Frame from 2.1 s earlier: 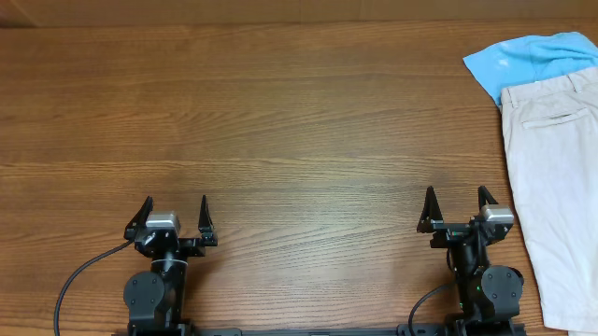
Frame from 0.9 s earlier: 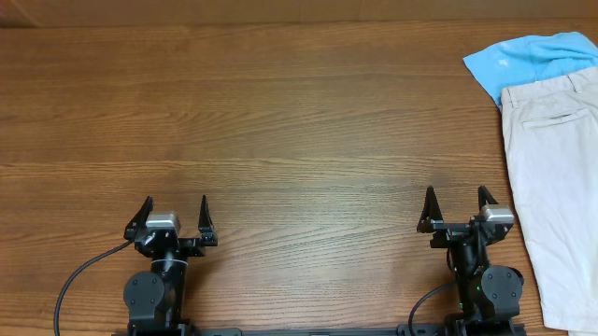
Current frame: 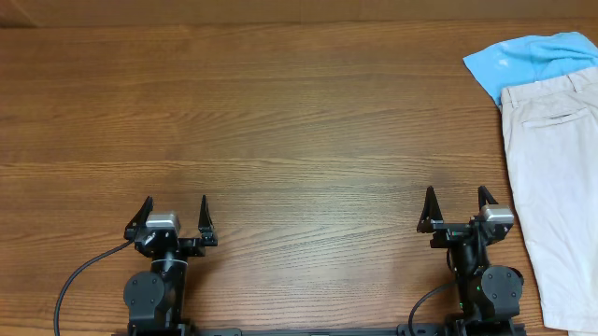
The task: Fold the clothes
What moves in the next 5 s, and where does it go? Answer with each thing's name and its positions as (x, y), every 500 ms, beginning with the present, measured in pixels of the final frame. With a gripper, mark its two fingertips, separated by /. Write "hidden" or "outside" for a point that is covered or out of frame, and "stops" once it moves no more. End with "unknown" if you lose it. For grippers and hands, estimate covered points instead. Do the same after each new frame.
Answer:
robot's right gripper: (430, 188)/(480, 188) (430, 188)/(480, 188) (409, 195)/(456, 183) (380, 244)/(409, 198) (397, 265)/(425, 205) (446, 108)/(505, 107) (460, 89)/(514, 92) (476, 107)/(523, 105) (485, 121)/(529, 114) (507, 124)/(545, 120) (505, 122)/(541, 119)

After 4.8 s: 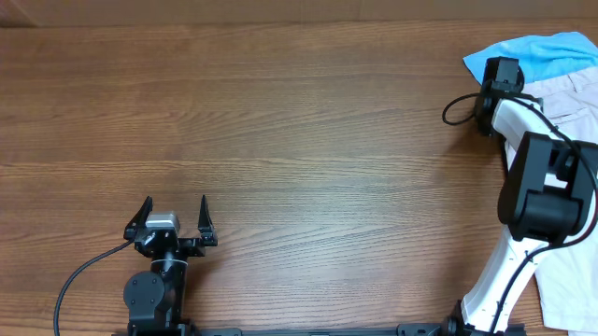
beige shorts: (572, 202) (572, 202) (572, 202) (572, 202) (572, 202) (572, 202) (571, 201) (556, 161) (453, 163) (389, 169) (334, 177)
robot's right gripper: (506, 126)/(542, 122) (494, 115)/(528, 113) (502, 117)/(533, 116) (506, 117)/(532, 116) (510, 116)/(525, 116) (514, 114)/(516, 114) (516, 112)/(518, 112) (514, 64)/(515, 64) (361, 80)/(363, 80) (219, 119)/(235, 119) (233, 117)/(268, 116)

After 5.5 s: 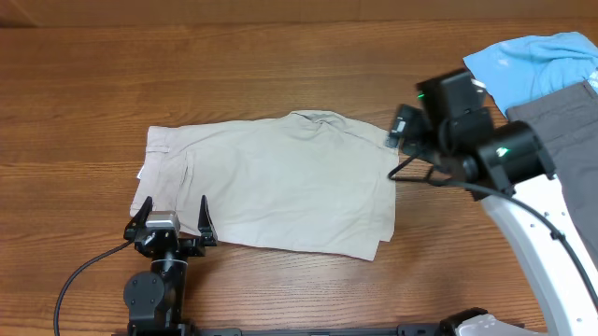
robot's right gripper: (402, 129)/(453, 148) (394, 165)/(432, 179) (388, 171)/(417, 179) (385, 163)/(412, 173) (385, 163)/(405, 170) (384, 162)/(398, 166) (392, 160)/(392, 160) (395, 146)/(395, 147) (402, 127)/(402, 127) (396, 126)/(424, 136) (393, 178)/(421, 188)

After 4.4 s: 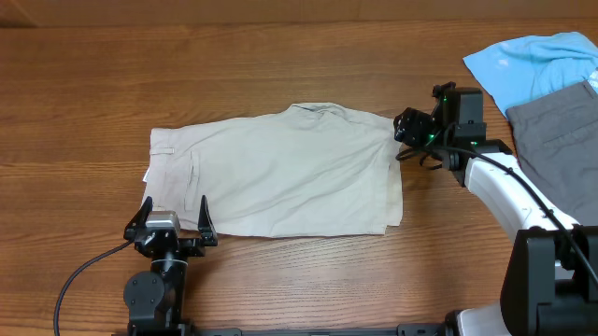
robot's right gripper: (397, 122)/(423, 131) (398, 167)/(427, 179) (375, 214)/(400, 222) (371, 227)/(389, 233) (375, 227)/(381, 229) (382, 230)/(382, 230) (401, 226)/(403, 226) (391, 221)/(420, 231) (398, 206)/(432, 216) (412, 231)/(451, 245) (422, 226)/(463, 242)

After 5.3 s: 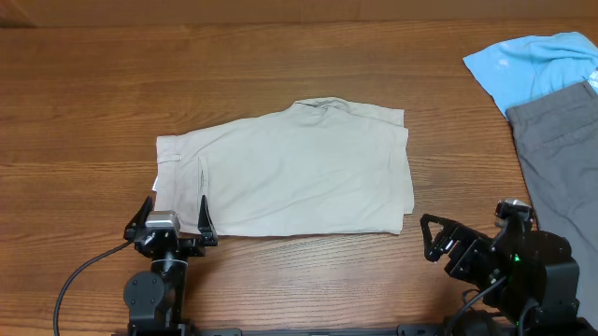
robot's left gripper: (152, 199)/(203, 197) (187, 199)/(219, 197) (180, 202)/(224, 211) (200, 248)/(240, 252) (186, 227)/(232, 228) (161, 202)/(211, 195) (125, 180)/(164, 156) (118, 174)/(155, 153) (140, 185)/(168, 168) (147, 184)/(169, 167) (178, 177)/(191, 167)

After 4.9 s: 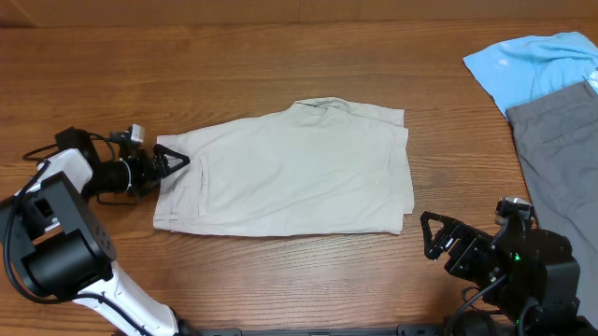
beige shorts: (291, 173) (299, 173) (294, 174) (239, 173) (239, 169) (265, 168) (285, 167) (302, 164) (312, 162) (304, 160) (292, 157)
robot's left gripper: (173, 177)/(191, 162) (189, 181)/(190, 180) (179, 185)/(180, 184) (123, 161)/(124, 161) (150, 140)/(151, 140) (237, 135)/(238, 135) (276, 131)/(277, 131) (303, 134)/(304, 134) (321, 131)/(322, 131) (282, 145)/(283, 144) (177, 140)/(178, 140)

